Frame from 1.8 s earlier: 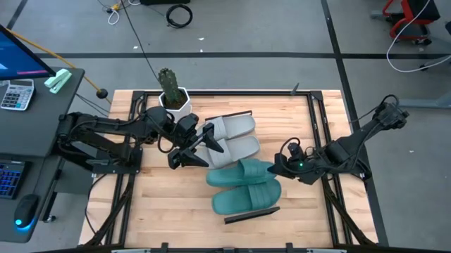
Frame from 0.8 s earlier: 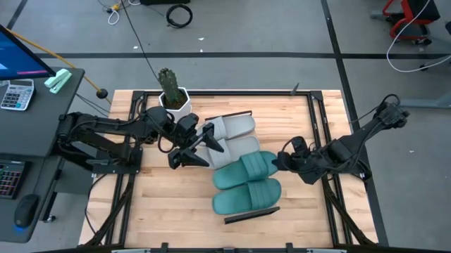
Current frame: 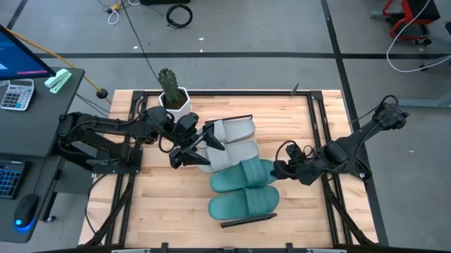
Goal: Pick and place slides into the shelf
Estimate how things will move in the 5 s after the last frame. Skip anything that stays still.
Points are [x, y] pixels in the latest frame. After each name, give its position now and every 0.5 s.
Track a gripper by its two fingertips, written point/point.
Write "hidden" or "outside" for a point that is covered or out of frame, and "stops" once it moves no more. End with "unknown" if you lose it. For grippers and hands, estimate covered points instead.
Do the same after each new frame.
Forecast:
robot's left gripper: [224, 149]/[210, 163] [224, 148]/[210, 162] [224, 147]/[211, 161] [224, 147]/[211, 161] [225, 150]/[212, 164] [222, 164]/[216, 175] [200, 160]/[201, 171] [185, 150]/[187, 158] [190, 156]/[190, 161] [181, 154]/[181, 156] [175, 148]/[175, 148]
robot's right gripper: [270, 174]/[274, 174] [267, 173]/[273, 173] [267, 179]/[273, 178] [270, 181]/[278, 180] [279, 175]/[287, 174] [289, 168]/[294, 164] [304, 155]/[307, 146] [297, 151]/[301, 142] [286, 156]/[291, 147] [282, 154]/[288, 148] [273, 152]/[281, 147]

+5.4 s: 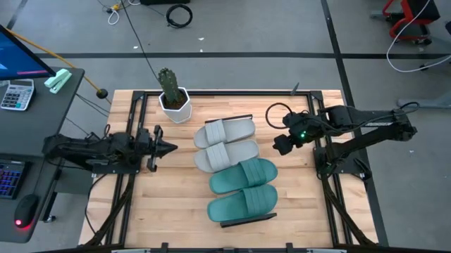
robot's right gripper: [273, 148]/[280, 144] [273, 148]/[280, 144] [274, 148]/[279, 144] [285, 149]/[285, 149] [284, 149]/[284, 149] [277, 153]/[277, 153] [274, 147]/[274, 147] stops

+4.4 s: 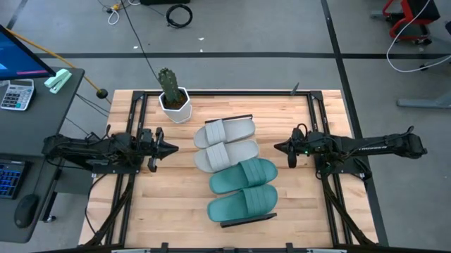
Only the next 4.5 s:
robot's right gripper: [274, 146]/[274, 146] [274, 147]/[274, 147] [275, 141]/[275, 141] [280, 143]/[280, 143] stops

